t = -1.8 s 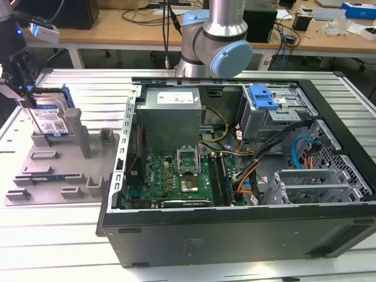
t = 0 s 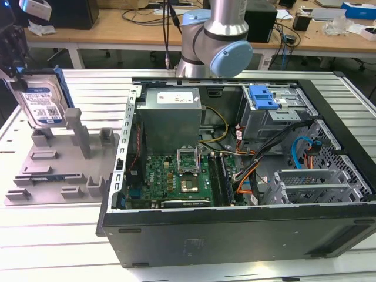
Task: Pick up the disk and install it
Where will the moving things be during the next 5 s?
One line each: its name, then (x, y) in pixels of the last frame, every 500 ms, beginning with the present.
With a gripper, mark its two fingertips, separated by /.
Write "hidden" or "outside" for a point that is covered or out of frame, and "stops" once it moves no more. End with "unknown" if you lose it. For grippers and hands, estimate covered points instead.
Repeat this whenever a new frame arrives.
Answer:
hard drive in blue caddy: (44, 100) (41, 92) (37, 85) (34, 78) (30, 68) (26, 59) (24, 54) (22, 50) (23, 50) (26, 52) (28, 54)
gripper: (30, 85)/(25, 92) (25, 76)/(21, 84) (22, 69)/(17, 76) (18, 61)/(13, 69) (13, 52)/(7, 59) (7, 41)/(1, 47) (3, 31)/outside (2, 30)/outside (2, 30)/outside (2, 32)/outside (6, 35)/outside

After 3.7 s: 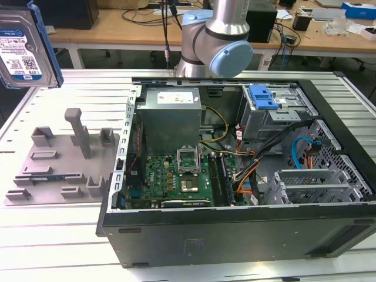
hard drive in blue caddy: (21, 48) (24, 51) (27, 53) (30, 55) (32, 58) (38, 61) (45, 64) (52, 68) (60, 72) (69, 74) (80, 76)
gripper: (2, 30)/outside (1, 31)/outside (4, 33)/outside (7, 36)/(0, 43) (13, 39)/(6, 46) (21, 42)/(15, 50) (29, 45)/(23, 53) (38, 49)/(33, 58) (48, 51)/(43, 59) (58, 51)/(54, 60) (69, 53)/(65, 62)

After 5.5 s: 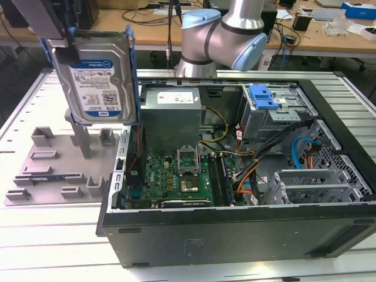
hard drive in blue caddy: (95, 79) (108, 82) (120, 86) (133, 90) (148, 94) (166, 98) (186, 102) (213, 107) (226, 110) (249, 113) (266, 116)
gripper: (84, 56)/(80, 66) (95, 59)/(92, 69) (110, 62)/(108, 73) (123, 66)/(122, 77) (138, 70)/(137, 81) (154, 73)/(154, 85) (171, 76)/(172, 88) (192, 79)/(194, 91) (216, 82)/(220, 95) (236, 85)/(242, 98) (255, 88)/(262, 101)

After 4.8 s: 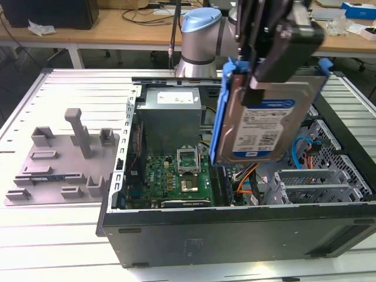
hard drive in blue caddy: (263, 116) (269, 117) (273, 118) stops
gripper: (249, 87)/(256, 100) (257, 88)/(264, 101) stops

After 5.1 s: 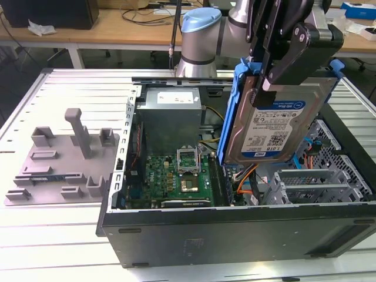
hard drive in blue caddy: (274, 117) (274, 118) (277, 118) (283, 119) (294, 120) (310, 121) (322, 122) (333, 122) (347, 123) (351, 123) (353, 123)
gripper: (258, 87)/(265, 101) (259, 88)/(266, 102) (261, 88)/(268, 103) (268, 89)/(275, 104) (276, 90)/(284, 104) (291, 90)/(300, 105) (307, 91)/(317, 105) (318, 91)/(329, 106) (330, 92)/(342, 106) (337, 92)/(349, 106) (339, 91)/(351, 106)

